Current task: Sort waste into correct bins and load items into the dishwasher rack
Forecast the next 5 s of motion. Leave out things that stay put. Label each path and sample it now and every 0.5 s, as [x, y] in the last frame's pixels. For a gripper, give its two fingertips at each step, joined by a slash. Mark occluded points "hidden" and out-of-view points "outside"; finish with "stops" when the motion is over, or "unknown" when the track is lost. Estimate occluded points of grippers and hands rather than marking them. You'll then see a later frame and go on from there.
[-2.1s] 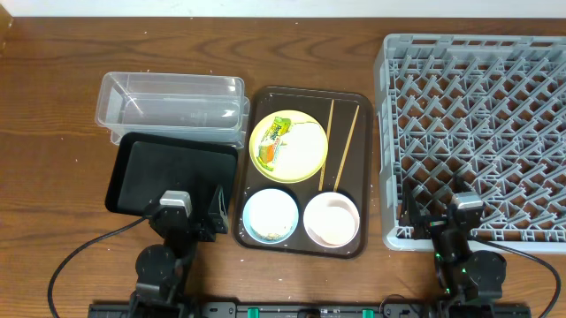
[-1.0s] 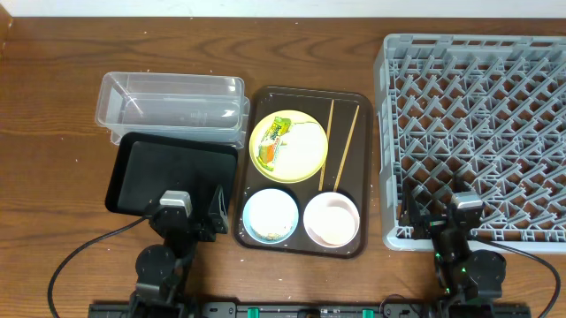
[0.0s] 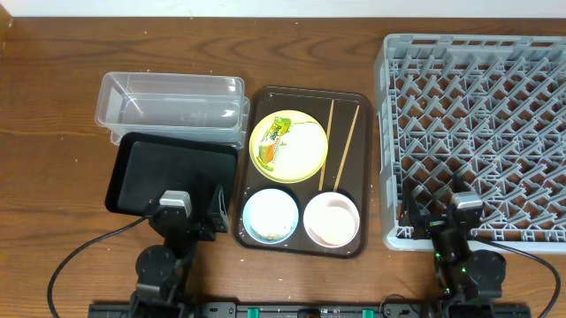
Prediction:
white cup: [333, 222] [333, 222] [333, 222] [333, 222] [324, 203] [312, 180] [311, 176] [313, 180] [388, 182] [451, 185] [469, 193]
robot's left gripper: [176, 175]/[223, 183] [205, 174]/[246, 195] [235, 153]/[273, 163] [297, 194]/[330, 206] [322, 212]/[336, 218] [311, 178]/[312, 178] [295, 172]/[296, 173] [296, 176]/[296, 177] [287, 172]/[297, 177] [272, 168]/[290, 170] [270, 170]/[289, 172]
robot's right gripper: [405, 184]/[452, 177] [401, 185]/[447, 176] [403, 186]/[448, 176] [396, 170]/[438, 170] [394, 175]/[435, 176] [390, 175]/[429, 173] [332, 210]/[342, 169] [308, 208]/[314, 176] [344, 187]/[357, 170] [456, 201]/[483, 214] [462, 193]/[489, 206]

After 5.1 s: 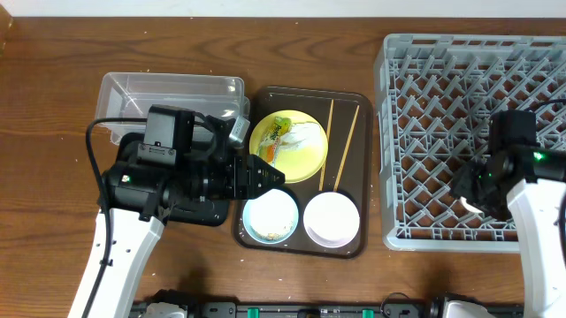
white cup: [473, 194] [461, 189] stops
blue bowl: [271, 216] [271, 216] [271, 216] [272, 215] [265, 210] [243, 188] [218, 167] [207, 163] [205, 165] [213, 174] [249, 204]
rice leftovers: [271, 218] [271, 218] [271, 218] [272, 218] [265, 213] [241, 194] [211, 186] [195, 193] [192, 189] stops
robot's left gripper: [270, 170]/[289, 172] [268, 173]/[287, 175] [280, 194]/[304, 199] [293, 192]/[312, 191] [299, 195]/[301, 195] [294, 169]/[295, 169] [223, 146]/[223, 145] [201, 139]/[201, 139] [198, 140]/[198, 139] [208, 148]/[208, 148] [275, 190]/[276, 190]
robot's right gripper: [460, 190]/[486, 204] [441, 164]/[480, 188] [425, 147]/[468, 162] [421, 153]/[464, 167] [421, 153]/[464, 168] stops

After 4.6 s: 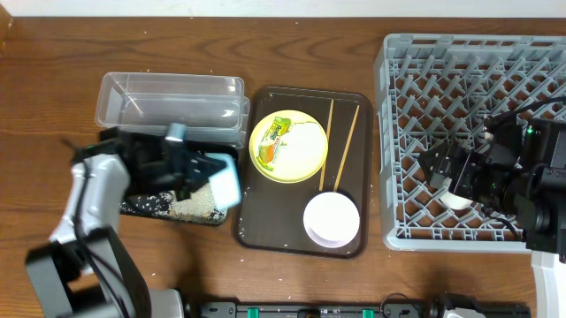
blue bowl: [223, 181] [256, 209] [276, 213] stops
crumpled white napkin: [301, 136] [301, 136] [301, 136] [301, 136] [301, 136] [251, 100] hidden [178, 115] stops
robot's left gripper: [224, 157]/[224, 156] [284, 194]/[287, 194] [281, 171]/[306, 172] [291, 128]/[317, 135] [305, 144]/[310, 146] [286, 114]/[287, 115] [192, 86]/[216, 83] [277, 122]/[302, 131] [281, 142]/[289, 145] [282, 120]/[283, 120] [213, 91]/[240, 92]

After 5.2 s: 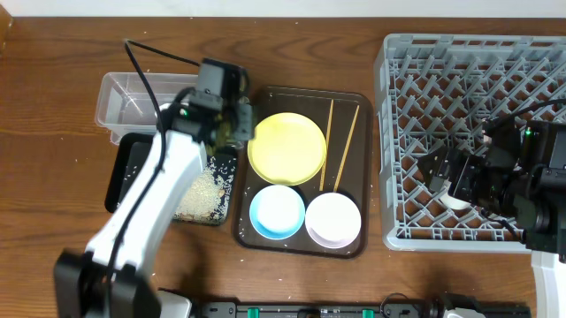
robot's left gripper: [232, 103]/[260, 107] [250, 112]/[256, 113] [274, 155]/[288, 158] [269, 156]/[299, 162] [272, 162]/[309, 171] [267, 162]/[308, 171] [272, 108]/[316, 127] [139, 142]/[196, 146] [143, 173]/[195, 175] [164, 175]/[210, 179] [164, 174]/[210, 178]

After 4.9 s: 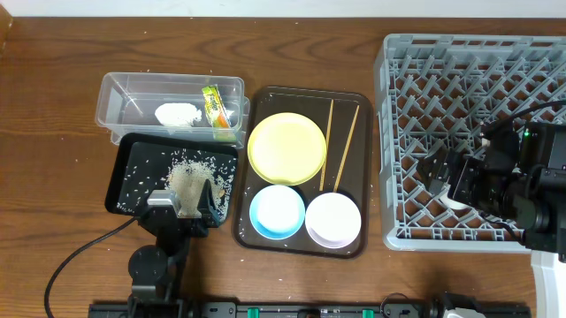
pink bowl: [333, 220] [333, 220] [333, 220] [333, 220] [340, 220] [342, 220] [336, 221] [395, 174] [470, 115] [492, 100] [478, 116]
robot's right gripper: [419, 165]/[462, 180] [421, 156]/[462, 173] [348, 187]/[388, 181] [325, 222]/[358, 212] [340, 223]/[360, 216] [342, 198]/[365, 188] [354, 211]/[355, 211] [403, 142]/[403, 142] [517, 113]/[517, 113] [507, 114]/[507, 114] [513, 121]/[513, 121]

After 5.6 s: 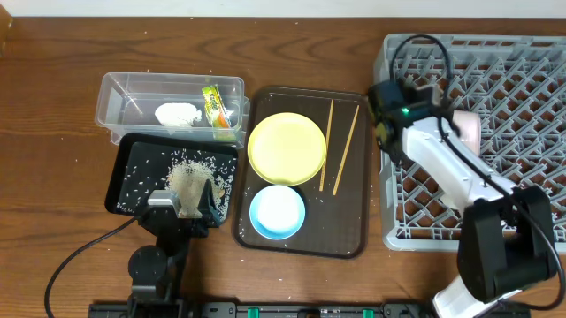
blue bowl: [277, 212] [277, 212] [280, 222] [420, 140] [531, 81] [525, 112] hidden hidden [493, 133] stops
yellow plate: [287, 149] [287, 149] [287, 149] [287, 149] [287, 149] [287, 149] [287, 149] [287, 149] [287, 149] [279, 162] [272, 171]
black bin tray: [172, 178] [172, 178] [172, 178] [172, 178] [172, 178] [172, 178] [172, 178] [172, 178] [172, 178] [159, 182] [149, 185]
rice leftovers: [192, 189] [192, 189] [192, 189] [192, 189] [192, 189] [192, 189] [192, 189] [192, 189] [192, 189] [185, 187] [180, 185]
robot's right gripper: [437, 135]/[456, 132] [298, 168]/[321, 157] [305, 218]/[306, 218] [387, 133]/[387, 133] outside [543, 124]/[543, 124] [487, 128]/[515, 129] [365, 122]/[391, 120] [293, 173]/[311, 176] [300, 188]/[303, 189] [317, 169]/[317, 169]

